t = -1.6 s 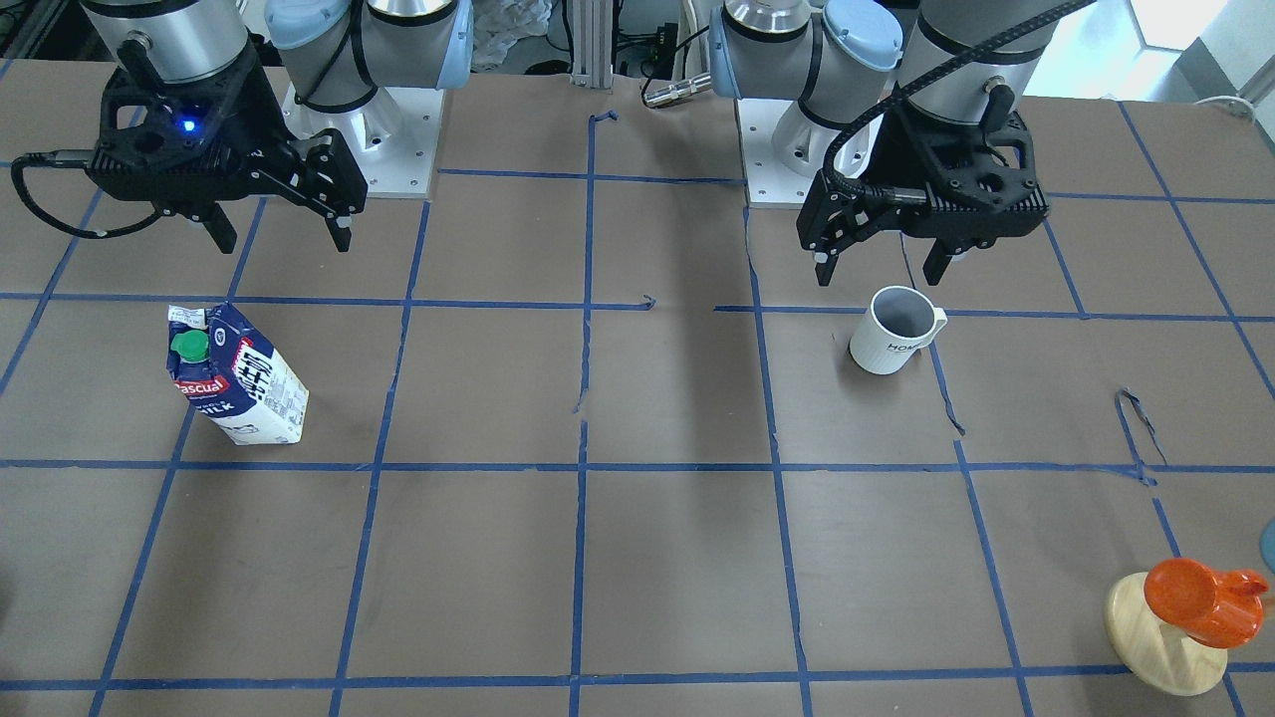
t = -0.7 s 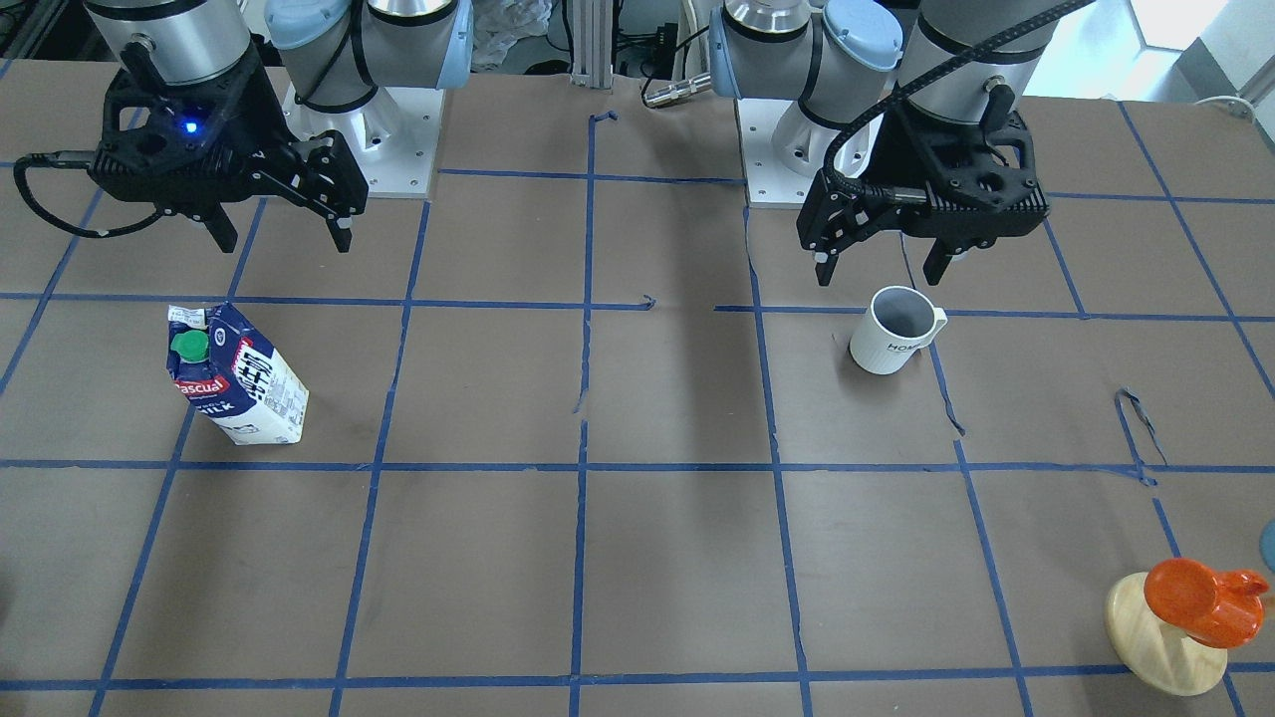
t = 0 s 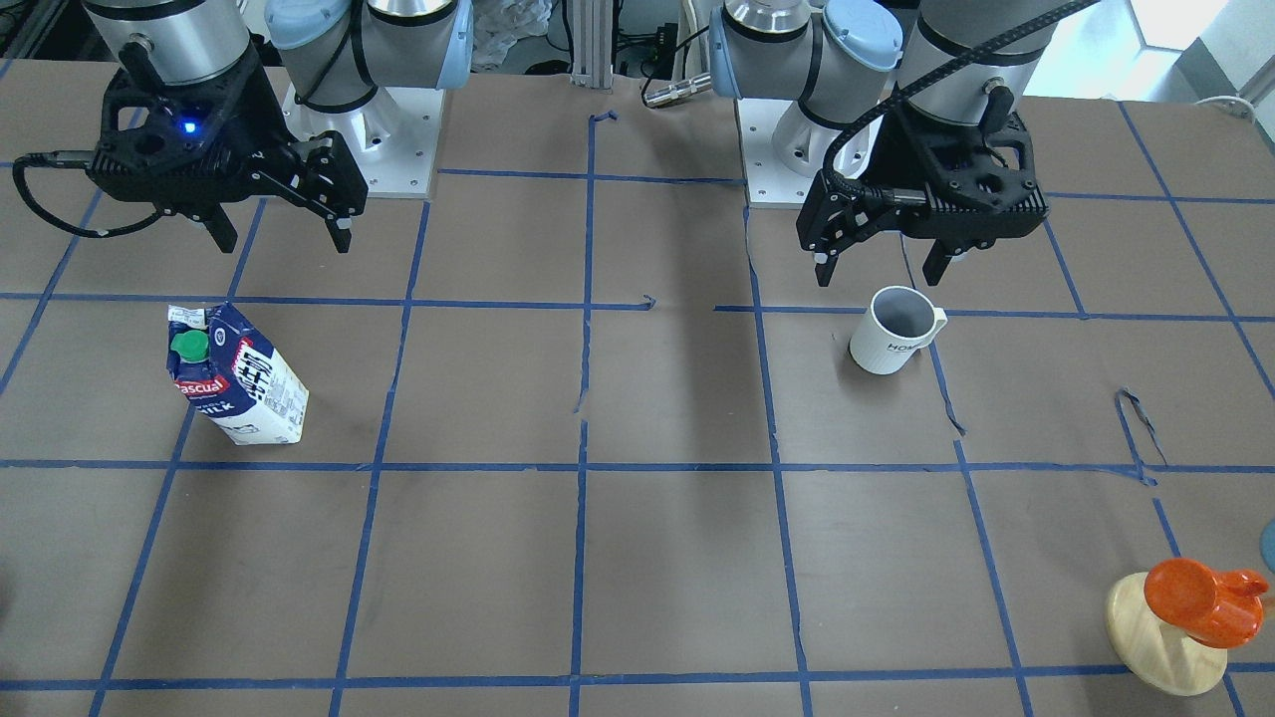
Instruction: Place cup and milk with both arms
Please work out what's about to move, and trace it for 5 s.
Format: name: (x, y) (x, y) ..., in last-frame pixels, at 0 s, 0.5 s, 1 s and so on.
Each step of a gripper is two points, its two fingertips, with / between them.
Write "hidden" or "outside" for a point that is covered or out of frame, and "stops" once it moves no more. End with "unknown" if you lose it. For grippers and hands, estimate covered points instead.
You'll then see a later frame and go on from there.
robot's left gripper: (922, 278)/(825, 280) (922, 278)/(825, 279) (922, 278)/(825, 280) (919, 279)/(822, 280) (906, 287)/(812, 288) (901, 304)/(819, 309) (923, 308)/(857, 322) (893, 300)/(835, 314) (871, 313)/(855, 317) (869, 319)/(866, 320) (877, 334)/(874, 334)
robot's right gripper: (344, 247)/(240, 247) (342, 248)/(238, 248) (335, 250)/(230, 249) (328, 270)/(226, 268) (217, 303)/(114, 305) (208, 335)/(111, 342) (230, 356)/(139, 364) (246, 355)/(159, 361) (249, 354)/(166, 356) (247, 354)/(175, 354) (229, 358)/(193, 358)

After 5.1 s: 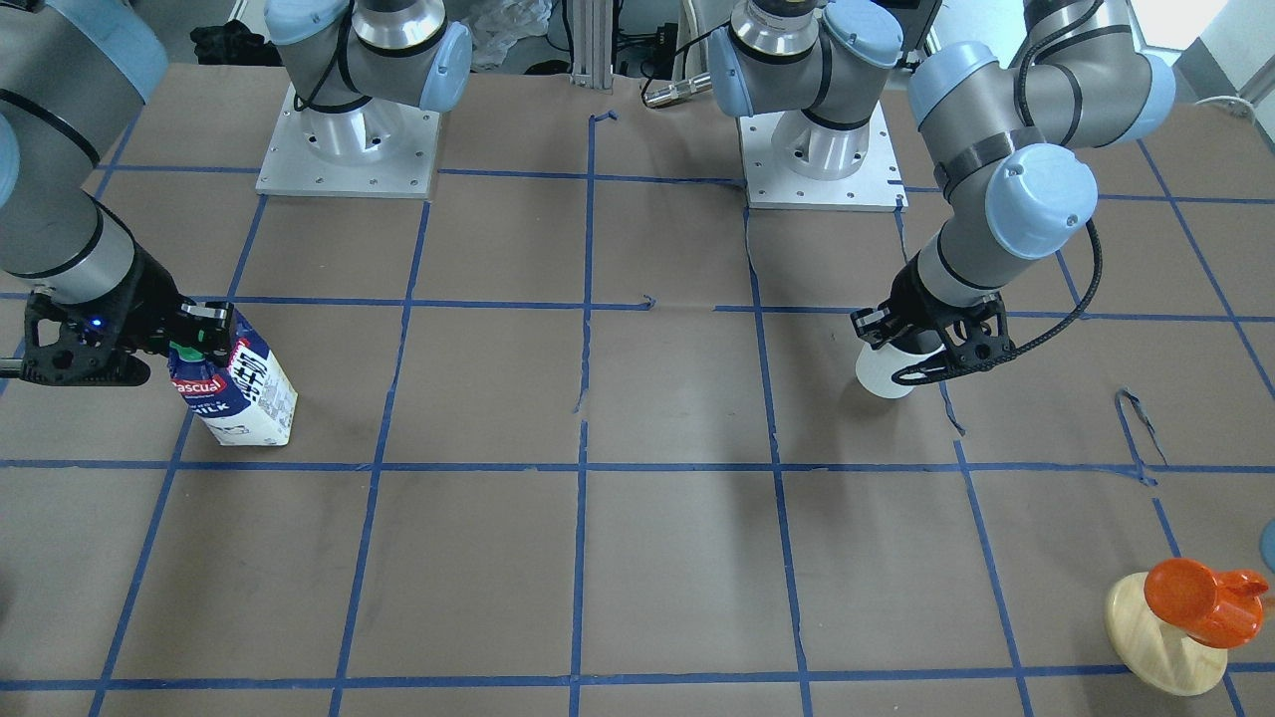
blue and white milk carton: (233, 378) (222, 385) (213, 391) (214, 391) (215, 392) (216, 393) (219, 398) (228, 420) (270, 467) (344, 535) (394, 570)
white mug: (895, 358) (791, 381) (699, 419) (645, 500) (590, 582) hidden hidden hidden (568, 615) stops
robot's left gripper: (876, 338)/(873, 339) (811, 372)/(808, 373) (672, 389)/(670, 390) (593, 472)/(590, 474) (552, 578)/(548, 580) (544, 610)/(541, 613) (542, 600)/(514, 624) (577, 551)/(504, 609) (651, 411)/(570, 457) (742, 308)/(675, 337) (789, 264)/(717, 274)
robot's right gripper: (227, 358)/(192, 358) (207, 360)/(173, 360) (204, 364)/(169, 363) (204, 365)/(170, 364) (206, 366)/(172, 365) (207, 366)/(173, 365) (206, 367)/(171, 367) (197, 382)/(161, 381) (261, 431)/(223, 431) (353, 507)/(313, 508) (421, 563)/(379, 564)

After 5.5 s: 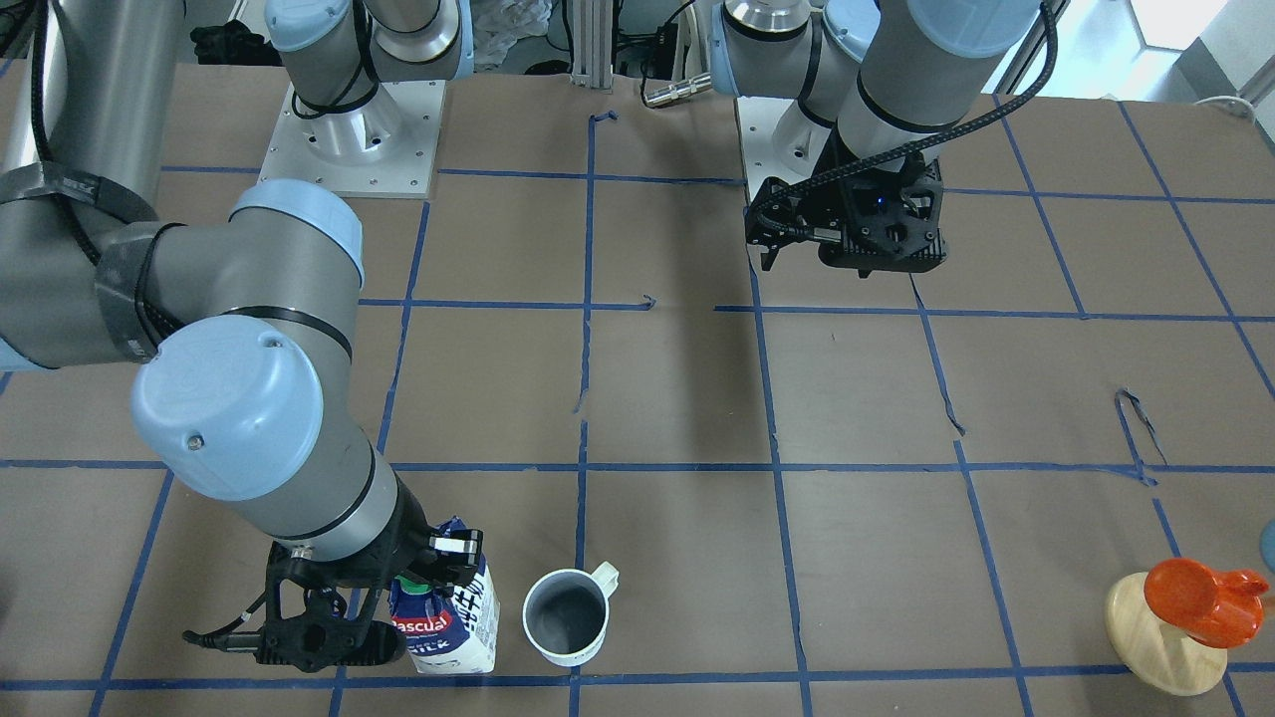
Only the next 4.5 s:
blue and white milk carton: (446, 607) (457, 606) (468, 604) (471, 608) stops
robot's right gripper: (450, 580)/(410, 580) (470, 580)/(431, 579) (474, 582)/(435, 580) (488, 584)/(448, 582) (501, 584)/(435, 581) (482, 519)/(380, 519) (342, 388)/(236, 385) (303, 307)/(201, 297) (370, 277)/(269, 273) (359, 267)/(257, 263)

